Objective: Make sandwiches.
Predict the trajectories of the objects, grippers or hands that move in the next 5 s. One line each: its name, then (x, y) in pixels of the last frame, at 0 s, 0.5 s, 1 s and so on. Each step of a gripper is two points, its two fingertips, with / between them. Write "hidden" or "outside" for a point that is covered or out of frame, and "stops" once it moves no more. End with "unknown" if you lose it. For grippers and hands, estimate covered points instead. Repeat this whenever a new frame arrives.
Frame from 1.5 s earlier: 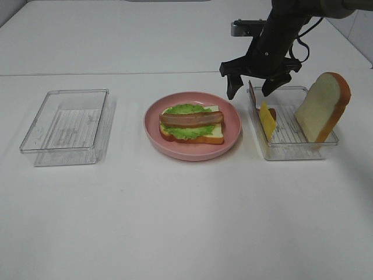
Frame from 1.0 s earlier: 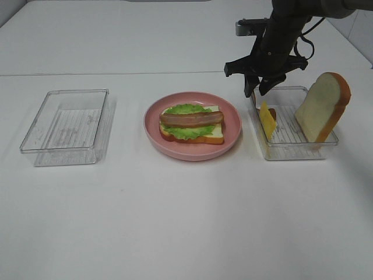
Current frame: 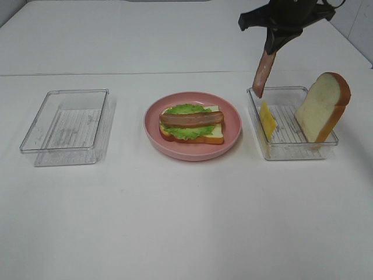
bacon strip: (264, 71) (214, 88) (164, 105) (151, 113) (162, 115) (173, 118) (180, 118) stops
black robot gripper: (269, 54)/(272, 54) (217, 70)/(220, 69) (165, 86)/(169, 85) (154, 95)/(157, 94) (170, 100)/(173, 99) (186, 106)/(189, 104) (178, 113)/(205, 96) (188, 79)/(227, 56) (256, 30)/(305, 13) (262, 48)/(311, 35) (252, 88)/(296, 77)

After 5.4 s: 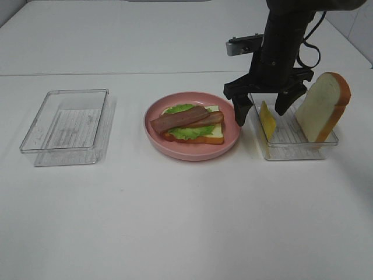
yellow cheese slice: (268, 121) (267, 122) (270, 119) (264, 78) (233, 89) (202, 99) (176, 108) (183, 111) (188, 112) (191, 118) (191, 118)
black robot gripper: (241, 125)/(280, 114) (253, 123)/(269, 117) (263, 113)/(266, 111) (260, 69)/(263, 67) (229, 80)/(232, 78) (199, 91)/(202, 89) (174, 101)/(177, 98) (185, 103)/(188, 100) (186, 103)/(195, 98) (179, 106)/(217, 88) (212, 81)/(255, 61)

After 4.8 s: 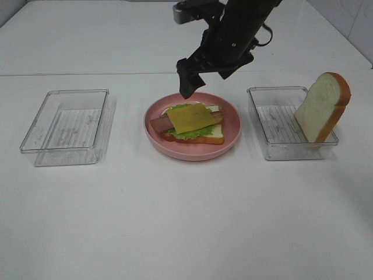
white bread slice: (323, 108) (323, 108) (323, 108) (323, 108) (323, 108) (321, 108) (325, 84) (314, 56) (279, 52) (236, 72) (192, 93)
black robot gripper: (186, 98)/(224, 79) (252, 56)/(300, 36) (306, 54)/(354, 39) (323, 66)/(367, 58) (300, 105)/(348, 109) (311, 109)/(336, 106) (319, 86)/(335, 81) (308, 57)/(323, 52) (273, 51)/(288, 48) (230, 71)/(244, 70) (187, 90)/(200, 92)

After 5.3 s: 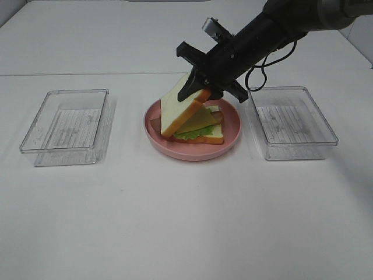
white bread slice: (184, 104) (185, 109) (192, 112) (194, 115) (196, 118) stops
black robot gripper: (180, 101)/(194, 103) (179, 106)/(195, 108) (174, 107)/(213, 117) (193, 96)/(231, 99) (215, 81)/(253, 79) (269, 29)/(311, 23) (334, 77)/(358, 71) outside outside outside outside

